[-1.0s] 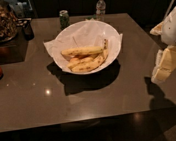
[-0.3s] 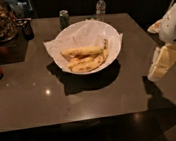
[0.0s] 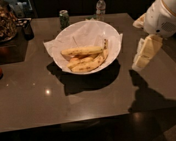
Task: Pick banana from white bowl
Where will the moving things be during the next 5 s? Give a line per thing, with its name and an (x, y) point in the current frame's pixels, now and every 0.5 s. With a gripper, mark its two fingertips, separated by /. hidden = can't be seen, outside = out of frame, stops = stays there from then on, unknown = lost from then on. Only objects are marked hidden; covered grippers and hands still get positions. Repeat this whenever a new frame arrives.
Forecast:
robot gripper: (135, 69)/(133, 25) (130, 67)/(129, 24) (114, 63)/(115, 24) (105, 61)/(108, 25) (96, 60)/(101, 27) (88, 60)/(93, 29) (82, 61)/(86, 31) (78, 63)/(81, 37) (75, 61)/(77, 44) (74, 56)/(77, 47) (75, 55)/(77, 45)

